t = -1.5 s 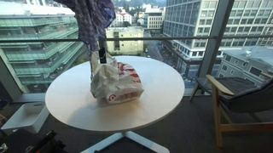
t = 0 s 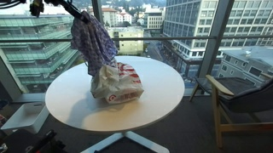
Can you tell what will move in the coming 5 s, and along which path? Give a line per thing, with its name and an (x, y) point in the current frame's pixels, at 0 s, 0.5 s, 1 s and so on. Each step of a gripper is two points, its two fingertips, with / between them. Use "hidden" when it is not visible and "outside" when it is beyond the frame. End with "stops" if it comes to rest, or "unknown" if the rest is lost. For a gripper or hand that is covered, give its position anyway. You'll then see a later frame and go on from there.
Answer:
purple patterned cloth: (94, 45) (98, 52) (99, 60) (100, 68) (101, 73) (103, 76) (103, 76) (104, 76) hidden hidden hidden
gripper: (86, 21)/(86, 20) (91, 34)/(91, 33) (95, 48)/(95, 47) (103, 61)/(103, 60) (114, 71)/(113, 70) (120, 78)/(119, 77) (108, 75)/(105, 73) (98, 64)/(93, 63) (95, 60)/(88, 57) (100, 68)/(93, 64) (100, 68)/(94, 65)

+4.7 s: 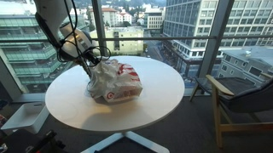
purple patterned cloth: hidden hidden hidden hidden hidden hidden hidden (106, 74) (103, 77) stops
white and red plastic bag: (114, 81) (113, 80) (112, 78) (112, 79) (113, 78) (112, 76) (111, 73) (109, 72) (108, 74) stops
gripper: (100, 68)/(93, 64) (99, 68)/(94, 65) (89, 65)/(89, 65) (82, 62)/(81, 62) (82, 53)/(82, 53) (85, 40)/(85, 40) (89, 32)/(88, 32) (88, 33)/(87, 33) (90, 43)/(86, 41) (84, 48)/(76, 44) (75, 49)/(69, 45)

